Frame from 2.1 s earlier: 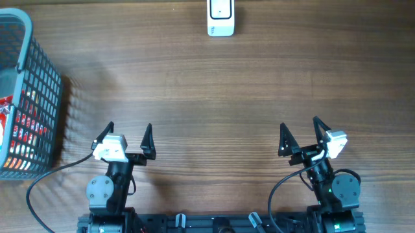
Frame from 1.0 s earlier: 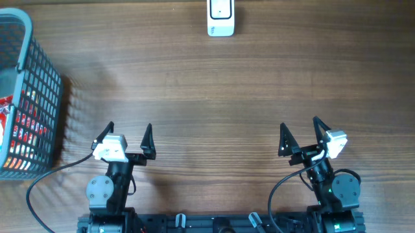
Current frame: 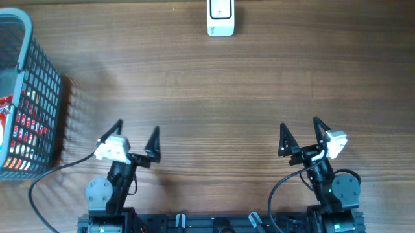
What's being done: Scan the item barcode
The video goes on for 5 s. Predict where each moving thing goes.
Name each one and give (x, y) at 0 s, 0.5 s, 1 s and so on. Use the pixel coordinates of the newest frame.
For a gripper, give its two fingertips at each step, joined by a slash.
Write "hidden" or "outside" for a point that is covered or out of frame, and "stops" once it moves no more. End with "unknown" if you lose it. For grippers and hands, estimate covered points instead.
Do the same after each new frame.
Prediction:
red snack packet: (14, 119) (14, 119) (14, 119) (14, 119) (14, 119) (14, 119) (13, 119) (7, 107) (19, 56) (84, 63) (154, 108)
robot's left gripper: (125, 120)/(157, 127) (146, 127)/(177, 160) (61, 36)/(108, 47) outside outside outside/(6, 99) (18, 128)/(22, 120) (10, 110)/(10, 110) outside (119, 68)/(119, 68) (159, 109)/(159, 109)

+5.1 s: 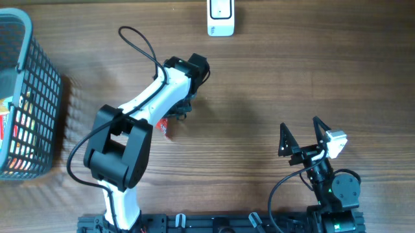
red snack packet: (169, 116) (176, 111) (176, 111) (175, 115) (152, 99) (124, 68) (124, 67) (126, 73) (132, 82) (132, 82) (154, 89)
robot's left gripper: (159, 113)/(167, 112) (177, 94)/(189, 92) (131, 108)/(158, 90) (159, 109)/(166, 102) (138, 83)/(138, 83) (148, 91)/(148, 91) (112, 43)/(112, 43) (131, 60)/(131, 60) (189, 93)/(189, 93) (126, 58)/(126, 58) (128, 73)/(129, 72)

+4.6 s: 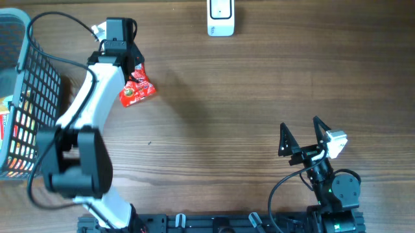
red snack packet: (132, 82) (159, 91) (186, 100) (208, 107) stops
robot's left gripper: (122, 57)/(122, 57) (141, 73)/(141, 73) (185, 98)/(185, 98) (83, 54)/(107, 38) outside outside outside outside/(3, 123) outside (3, 147)/(7, 138) outside

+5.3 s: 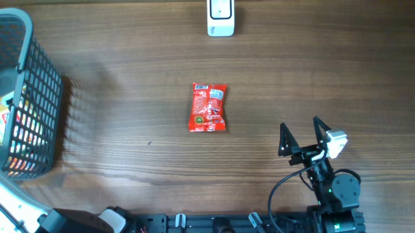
pale yellow snack bag: (14, 120) (14, 120) (15, 120) (18, 111) (10, 104) (7, 88) (11, 109) (14, 118) (16, 117) (14, 103) (19, 75)
robot's left gripper: outside outside outside/(12, 109) (12, 117)/(13, 116) outside outside outside (4, 146)/(20, 118) (12, 133)/(17, 126) (15, 109)/(15, 109) outside

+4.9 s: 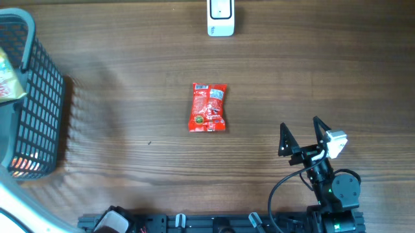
pale yellow snack bag: (3, 74) (127, 80) (165, 125) stops
small orange tissue pack: (25, 165) (25, 165) (25, 165) (25, 165) (25, 165) hidden hidden hidden hidden (150, 80) (227, 114)
robot's left gripper: outside (118, 87)/(119, 87) (134, 117)/(159, 100) outside/(15, 54) outside (16, 177)/(24, 146) (22, 165)/(23, 160) (10, 141)/(10, 141) outside (158, 68)/(158, 68) (228, 106)/(241, 103)

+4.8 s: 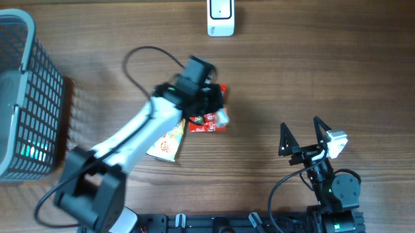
small orange tissue pack: (221, 115) (236, 113) (243, 113) stops
small teal tissue pack: (34, 151) (34, 151) (34, 151) (34, 151) (34, 151) hidden hidden hidden (73, 65) (150, 95) (199, 146)
robot's left gripper: (221, 102)/(221, 102) (207, 97)/(228, 90) (39, 99)/(56, 77) outside outside (23, 160)/(32, 129) (36, 153)/(38, 146) (12, 130)/(13, 128) outside (174, 91)/(176, 90) (179, 111)/(202, 103)

